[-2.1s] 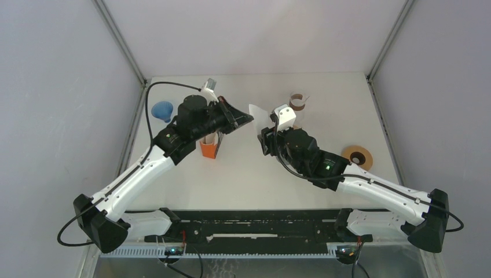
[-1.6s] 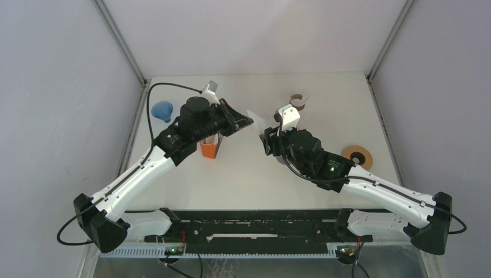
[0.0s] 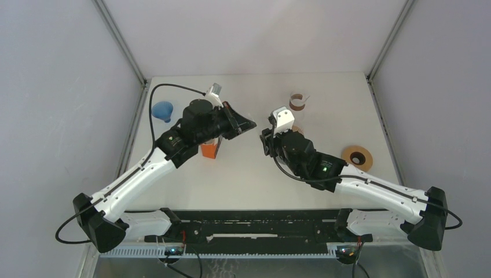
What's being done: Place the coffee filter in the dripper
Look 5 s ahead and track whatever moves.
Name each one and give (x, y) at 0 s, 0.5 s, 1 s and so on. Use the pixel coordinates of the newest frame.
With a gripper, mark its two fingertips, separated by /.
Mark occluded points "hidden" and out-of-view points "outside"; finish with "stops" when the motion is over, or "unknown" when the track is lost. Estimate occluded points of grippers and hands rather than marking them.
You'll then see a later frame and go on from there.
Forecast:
white paper coffee filter: (254, 124) (261, 127) (268, 130) (273, 126) (277, 123) (279, 123) (281, 123) (282, 123) (282, 123) (284, 123) (286, 124)
robot's left gripper: (255, 124)/(255, 124) (251, 127)/(258, 123) (248, 132)/(262, 126) (255, 126)/(271, 122) (260, 128)/(277, 124) (264, 129)/(280, 125) (262, 131)/(278, 128) (265, 127)/(281, 124) (268, 128)/(283, 125) (268, 129)/(282, 127) (273, 126)/(285, 125)
robot's right gripper: (261, 136)/(270, 131) (269, 133)/(269, 133) (276, 133)/(276, 133) (280, 134)/(280, 134) (283, 134)/(283, 134) (286, 133)/(286, 133) (288, 133)/(288, 133) (286, 134)/(286, 134) (286, 133)/(286, 133) (290, 131)/(290, 131) (293, 129)/(293, 129)

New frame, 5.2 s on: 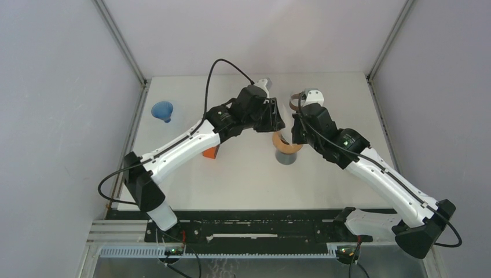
robot's right gripper: (294, 129)/(294, 129) (294, 134)/(294, 134) (294, 133)/(297, 133) (294, 132)/(303, 131) (292, 130)/(306, 130) (294, 130)/(308, 130) (295, 130)/(309, 131) (293, 131)/(306, 132) (291, 135)/(304, 136) (291, 134)/(304, 135) (296, 131)/(309, 133)

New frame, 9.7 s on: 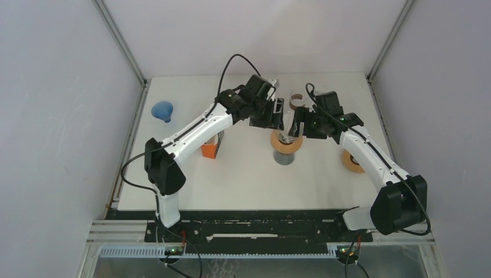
robot's left gripper: (267, 127)/(283, 128) (266, 130)/(281, 132) (264, 131)/(279, 133) (263, 132)/(278, 134) (266, 129)/(282, 131) (272, 123)/(288, 125) (271, 124)/(284, 125) (269, 123)/(283, 125) (264, 130)/(281, 132) (266, 137)/(282, 139) (267, 133)/(285, 135)

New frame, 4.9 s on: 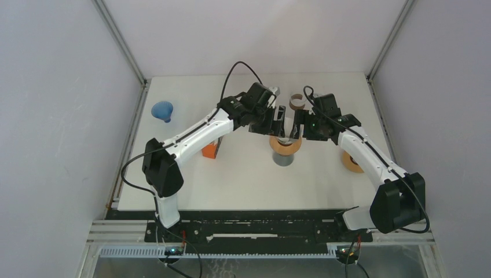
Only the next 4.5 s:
robot's left gripper: (267, 133)/(284, 136) (271, 136)/(288, 139) (268, 137)/(285, 139) (265, 131)/(283, 133) (264, 133)/(281, 136) (264, 126)/(283, 128) (246, 114)/(266, 116) (220, 125)/(241, 124) (210, 131)/(232, 129) (210, 132)/(231, 131)
robot's right gripper: (291, 136)/(309, 137) (291, 136)/(309, 137) (291, 136)/(309, 138) (290, 136)/(308, 138) (289, 134)/(309, 136) (294, 127)/(314, 128) (306, 126)/(328, 127) (312, 118)/(332, 122) (308, 107)/(323, 113) (304, 97)/(315, 102)

